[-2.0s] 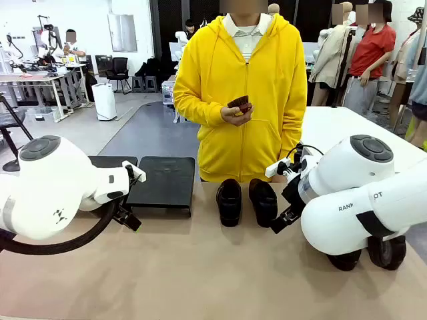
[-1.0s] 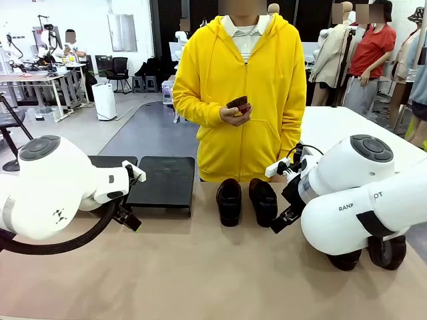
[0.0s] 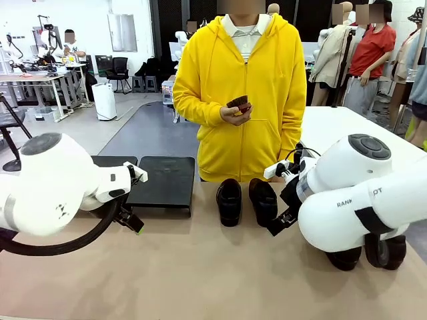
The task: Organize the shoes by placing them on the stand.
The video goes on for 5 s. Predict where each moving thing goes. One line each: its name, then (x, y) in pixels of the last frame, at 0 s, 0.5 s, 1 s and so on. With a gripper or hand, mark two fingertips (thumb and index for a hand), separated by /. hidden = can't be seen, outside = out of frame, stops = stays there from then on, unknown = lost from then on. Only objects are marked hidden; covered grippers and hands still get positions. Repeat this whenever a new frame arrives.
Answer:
black leather loafer: (229, 202) (229, 202) (229, 202) (229, 202) (229, 202) (228, 200) (227, 185) (225, 153) (225, 147) (228, 146) (231, 145)
brown wooden shoe brush: (239, 105) (239, 104) (238, 105) (235, 106) (229, 109) (224, 112) (220, 111) (211, 107) (210, 106) (216, 112) (223, 118)
hand on the left: (238, 109)/(252, 108) (238, 108)/(253, 107) (236, 109)/(251, 108) (233, 111)/(248, 109) (226, 115)/(241, 112) (220, 117)/(235, 115) (216, 116)/(231, 114) (207, 112)/(222, 109) (206, 111)/(221, 108) (214, 113)/(227, 112) (221, 116)/(233, 115)
hand on the right: (272, 183)/(276, 191) (272, 182)/(276, 190) (267, 179)/(271, 187) (251, 170)/(253, 181) (240, 167)/(245, 191) (234, 188)/(242, 208) (234, 174)/(240, 193) (232, 142)/(238, 161) (232, 136)/(238, 155) (236, 135)/(242, 155) (239, 134)/(245, 154)
robot's left gripper: (139, 230)/(118, 217) (112, 192)/(89, 190) outside outside stops
robot's right gripper: (292, 218)/(271, 232) (328, 193)/(302, 200) outside/(417, 181) outside outside (425, 184)/(390, 188) (394, 183)/(360, 188) (387, 196)/(356, 199) (370, 228)/(341, 228) (361, 231)/(333, 230) (364, 234)/(336, 232)

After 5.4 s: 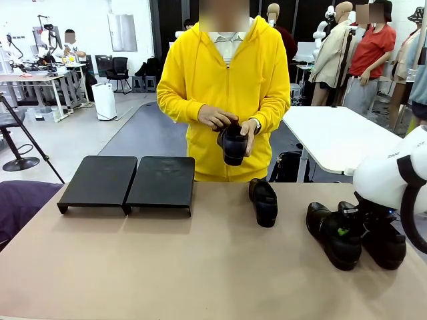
black leather loafer: (233, 144) (231, 143) (229, 142) (228, 143) (227, 141) (225, 164) (225, 201) stops
black leather dress shoe: (335, 237) (334, 237) (333, 235) (362, 210) (386, 217) (378, 218) (342, 205) (406, 217) (350, 218) (208, 226) (147, 242)
brown wooden shoe brush: (228, 122) (226, 122) (222, 102) (222, 104) (223, 104) (226, 107) (228, 109) (231, 110) (234, 110) (236, 109) hidden
hand on the left: (227, 119)/(238, 118) (225, 118)/(236, 118) (219, 97)/(229, 107) (220, 98)/(230, 109) (221, 99)/(231, 110) (223, 102)/(233, 114) (225, 104)/(234, 117) (229, 105)/(237, 118) (234, 105)/(243, 117) (235, 103)/(243, 116) outside
hand on the right: (242, 133)/(248, 153) (240, 132)/(245, 152) (238, 131)/(244, 151) (237, 131)/(242, 151) (236, 130)/(241, 149) (235, 153)/(240, 173) (234, 194)/(239, 213) (234, 179)/(243, 196) (246, 154)/(240, 162) outside (260, 179)/(267, 188)
robot's right gripper: (357, 234)/(339, 233) (349, 235)/(346, 235) (348, 233)/(347, 233) (384, 204)/(383, 204) (405, 208)/(404, 208) (393, 210)/(391, 210) (365, 197)/(363, 196) outside (368, 208)/(366, 208) (216, 212)/(214, 212) (158, 240)/(157, 240)

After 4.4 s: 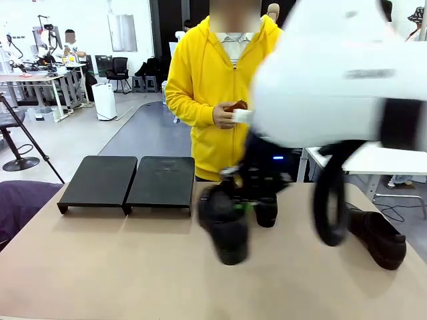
black leather dress shoe: (223, 223) (146, 241) (153, 249) (159, 257) (165, 265) (166, 269) (168, 273) stops
hand on the right: outside (260, 179)/(267, 188) outside outside outside outside (275, 167)/(272, 180) (281, 181)/(279, 196) (272, 191)/(279, 208) (270, 195)/(278, 215) (272, 196)/(278, 216)
robot's left gripper: outside outside outside outside outside outside outside outside outside outside (44, 188)/(17, 191)
robot's right gripper: (241, 212)/(239, 212) (160, 233)/(159, 232) (160, 241)/(159, 241) (168, 253)/(167, 253) (178, 257)/(170, 255) (193, 251)/(167, 244) (302, 249)/(261, 238) (426, 221)/(388, 192) outside/(396, 193) stops

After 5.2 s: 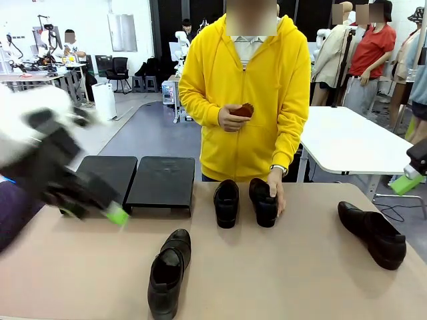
black leather loafer: (264, 202) (259, 176) (255, 150) (250, 135) (249, 132) (250, 134) (254, 136) (259, 138) (262, 139) stops
black leather dress shoe: (168, 275) (168, 275) (168, 275) (168, 275) (168, 275) (168, 274) (148, 257) (115, 229) (69, 213) (69, 209) (87, 201)
brown wooden shoe brush: (242, 111) (241, 108) (240, 105) (236, 103) (234, 103) (235, 104) (241, 109) (249, 117) stops
hand on the left: (242, 106)/(251, 119) (240, 103)/(250, 115) (239, 100)/(249, 111) (235, 99)/(245, 109) (233, 98)/(244, 109) (234, 99)/(245, 111) (239, 105)/(251, 113) (248, 113)/(259, 115) stops
hand on the right: (273, 196)/(278, 216) (268, 169)/(274, 189) (264, 142)/(269, 163) (258, 125)/(264, 147) (257, 122)/(264, 144) (258, 124)/(265, 146) (262, 126)/(269, 149) (268, 128)/(276, 150) (270, 129)/(278, 151) (272, 128)/(281, 150) (274, 127)/(282, 148)
robot's left gripper: (113, 217)/(80, 213) (205, 296)/(170, 275) (208, 278)/(176, 263) (201, 286)/(169, 271) (197, 285)/(172, 274) (188, 281)/(178, 277) (182, 279)/(180, 278) (150, 239)/(149, 238) (70, 203)/(68, 203) (72, 208)/(71, 208) (92, 194)/(91, 193)

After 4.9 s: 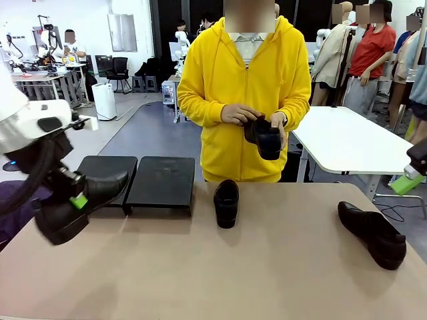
black leather dress shoe: (77, 206) (130, 182) (140, 175) (141, 176) (143, 181) stops
hand on the left: (249, 113)/(261, 115) (247, 112)/(258, 112) (248, 112)/(259, 111) (249, 111)/(260, 111) (249, 111)/(260, 111) (254, 111)/(258, 117) (258, 111)/(257, 120) (259, 112)/(257, 121) (259, 113)/(256, 122) (258, 112)/(256, 122) (258, 109)/(256, 120)
robot's left gripper: (82, 203)/(81, 202) (136, 177)/(135, 177) (148, 169)/(147, 169) (147, 172)/(146, 172) (151, 173)/(147, 173) (158, 171)/(141, 169) (160, 163)/(133, 160) (93, 155)/(70, 156) outside outside outside

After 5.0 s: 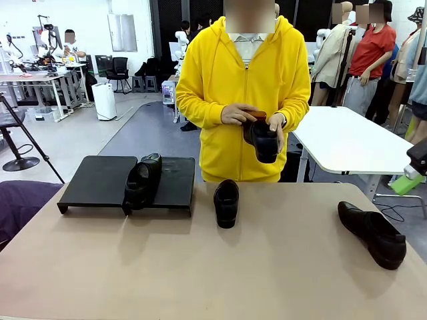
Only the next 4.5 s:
brown wooden shoe brush: (254, 117) (254, 116) (252, 115) (253, 115) (253, 115) (254, 115) (254, 116) (252, 115) (247, 112) (238, 106)
hand on the left: (258, 109)/(256, 120) (257, 109)/(255, 119) (255, 108)/(254, 118) (255, 108)/(254, 119) (255, 109)/(254, 119) (259, 110)/(256, 119) (258, 111)/(256, 120) (255, 111)/(254, 120) (250, 108)/(249, 117) (234, 99)/(241, 107)
robot's right gripper: outside/(394, 192) (411, 212)/(368, 196) (409, 203)/(371, 196) (405, 211)/(370, 205) (389, 219)/(361, 215) (381, 223)/(355, 218) (378, 230)/(352, 224) (371, 232)/(353, 228) (363, 233)/(358, 232) (364, 231)/(363, 231)

